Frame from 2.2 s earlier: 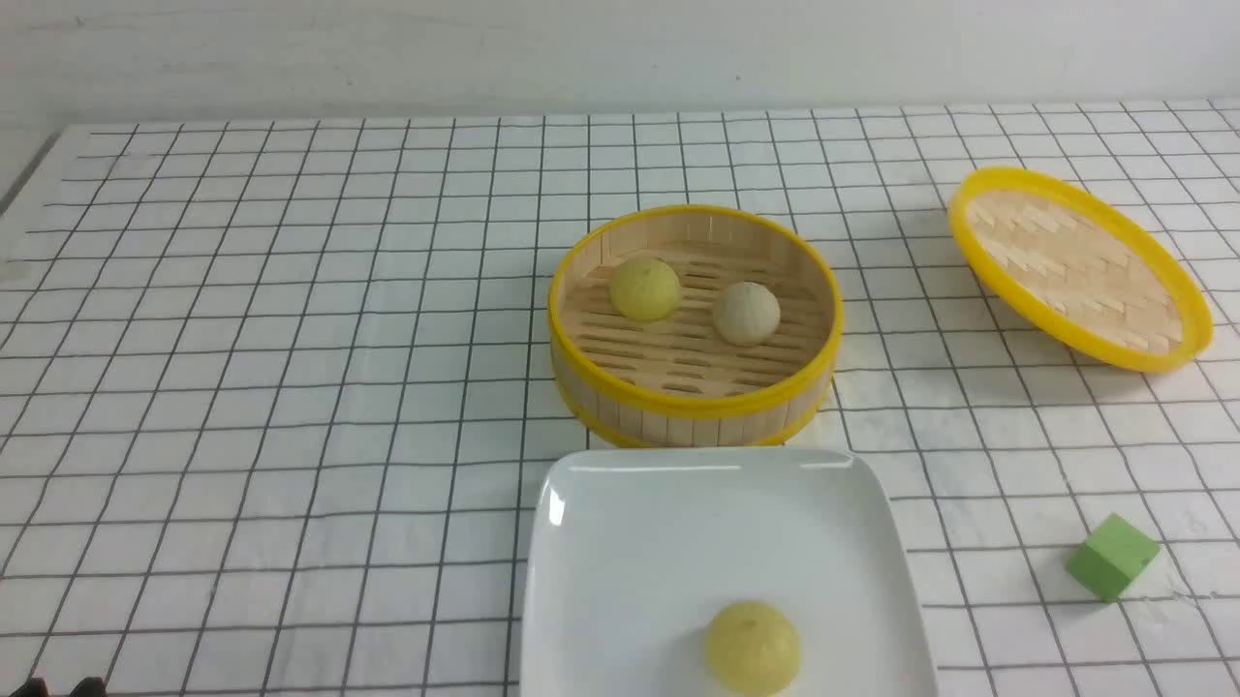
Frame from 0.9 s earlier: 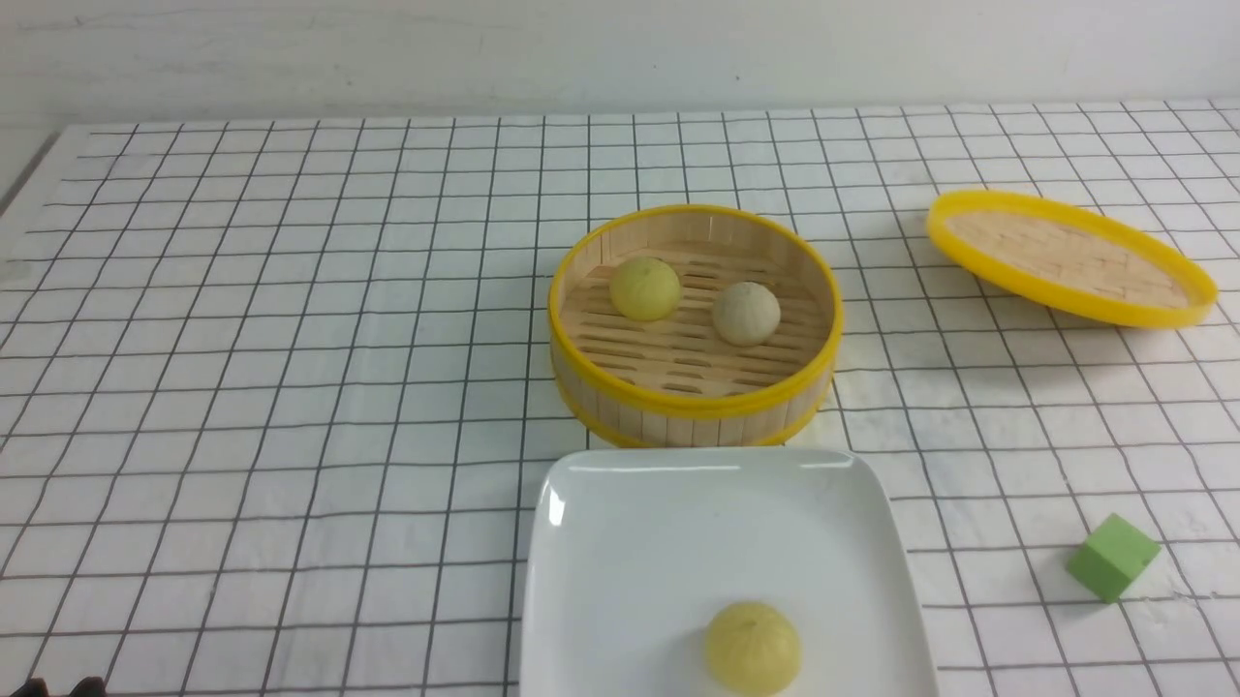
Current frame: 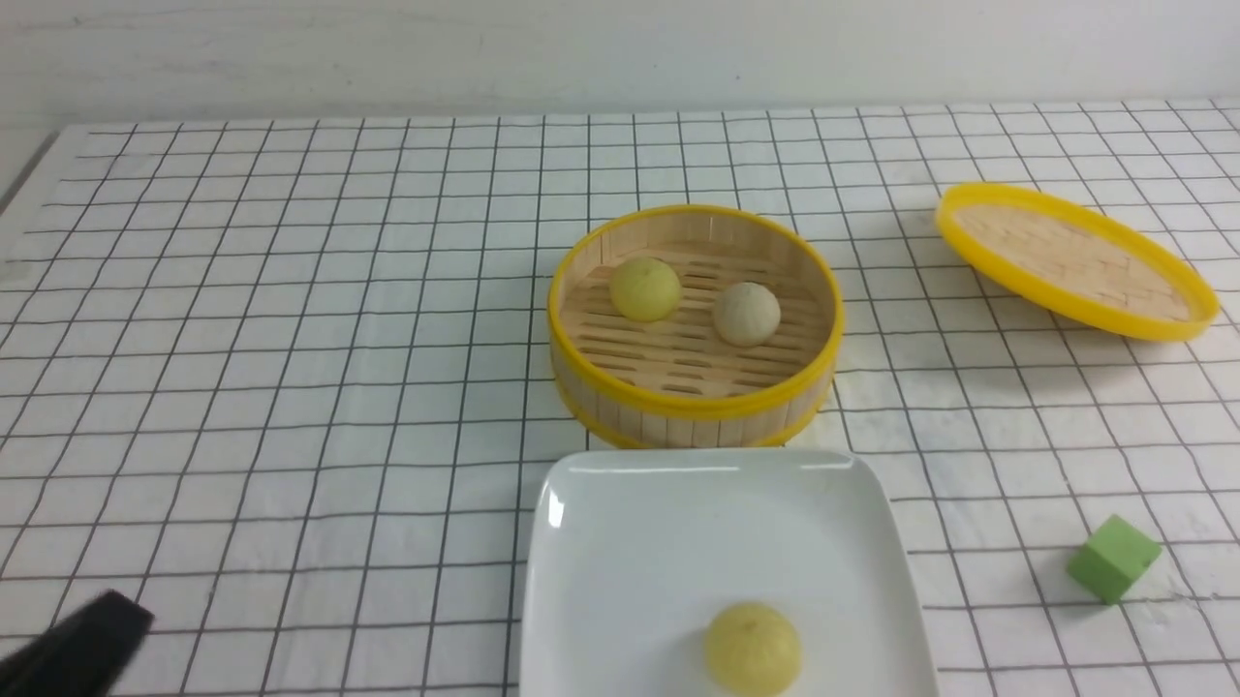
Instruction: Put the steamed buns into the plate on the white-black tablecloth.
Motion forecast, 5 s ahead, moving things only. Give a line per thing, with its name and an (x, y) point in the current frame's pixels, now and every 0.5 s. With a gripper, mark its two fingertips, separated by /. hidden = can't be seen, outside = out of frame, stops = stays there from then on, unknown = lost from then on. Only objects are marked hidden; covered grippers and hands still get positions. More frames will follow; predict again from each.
white steamed bun: (746, 312) (746, 312) (746, 312) (748, 312) (777, 386) (807, 540) (799, 582) stops
yellow steamed bun: (645, 288) (645, 288) (645, 288) (645, 288) (645, 288) (645, 288) (645, 288) (645, 288) (643, 288) (637, 232) (632, 89)
robot's left gripper: (128, 633)/(134, 622) outside outside/(250, 691) (199, 686)/(258, 663) (202, 658)/(259, 635) (200, 650)/(257, 627) (213, 527)/(238, 518) (463, 365)/(465, 365) (602, 261)/(661, 265) (627, 300)/(657, 302) (630, 90)/(634, 90)
robot's right gripper: outside (1223, 587)/(1231, 588) (859, 340)/(904, 336) (729, 300)/(770, 284) (795, 260)/(800, 259) (785, 550)/(803, 541) (946, 433)/(958, 427) outside outside stops

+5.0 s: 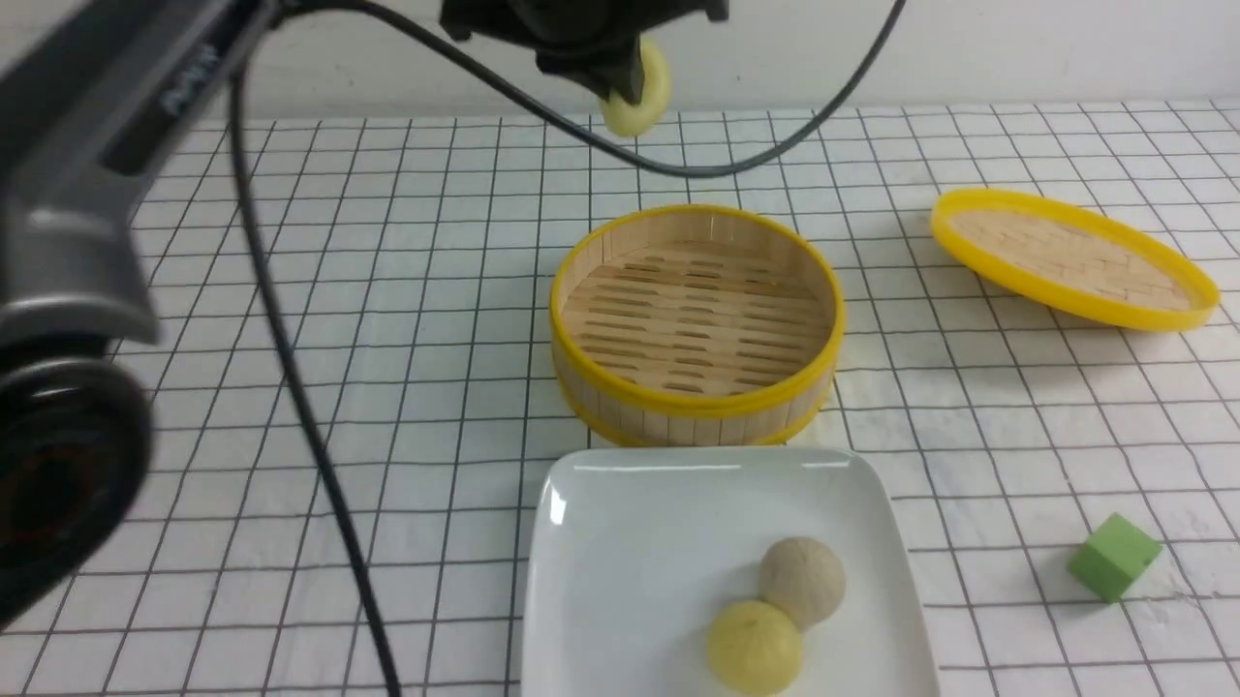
yellow steamed bun: (632, 89) (645, 307) (659, 525) (665, 610) stops
robot's left gripper: (630, 90)/(634, 90) (646, 540)/(657, 543) (655, 546)/(729, 566) (679, 392)/(747, 412) (709, 401)/(709, 401) (694, 402)/(694, 402) (637, 395)/(639, 396) (498, 246)/(501, 247) (229, 421)/(234, 422) (389, 552)/(395, 553) (325, 561)/(333, 562)

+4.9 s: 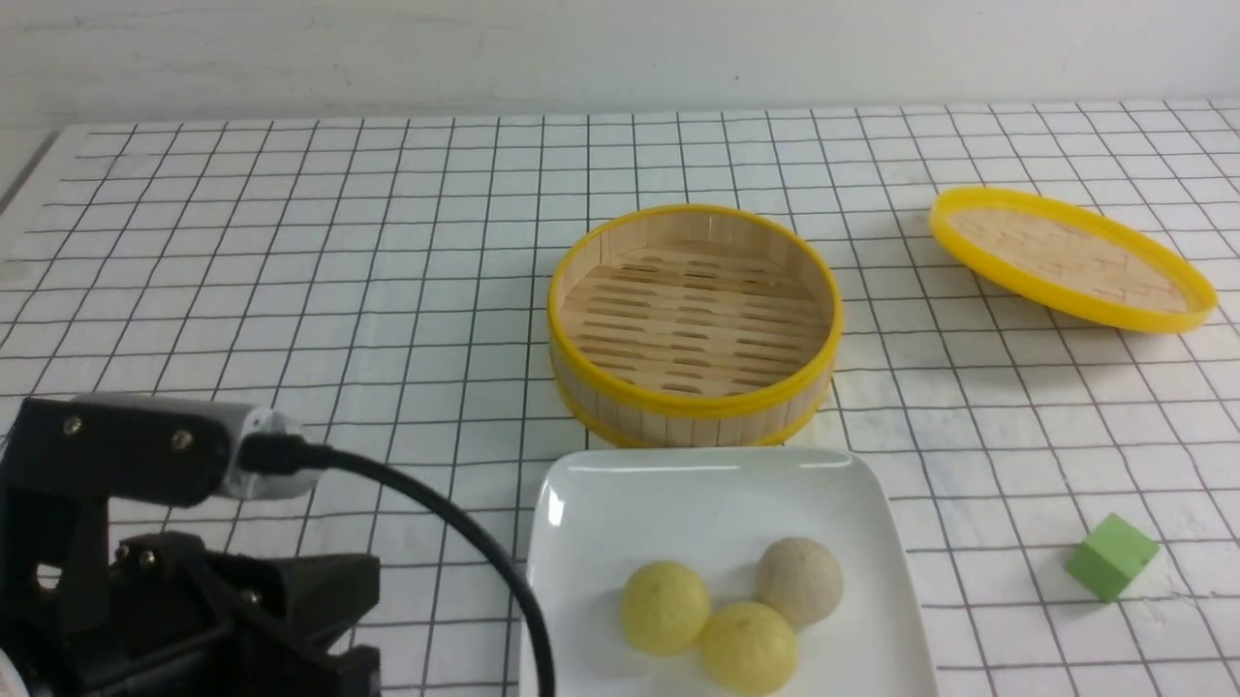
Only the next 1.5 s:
robot's left gripper: (363, 575)/(370, 576) (100, 665)/(111, 663) outside outside

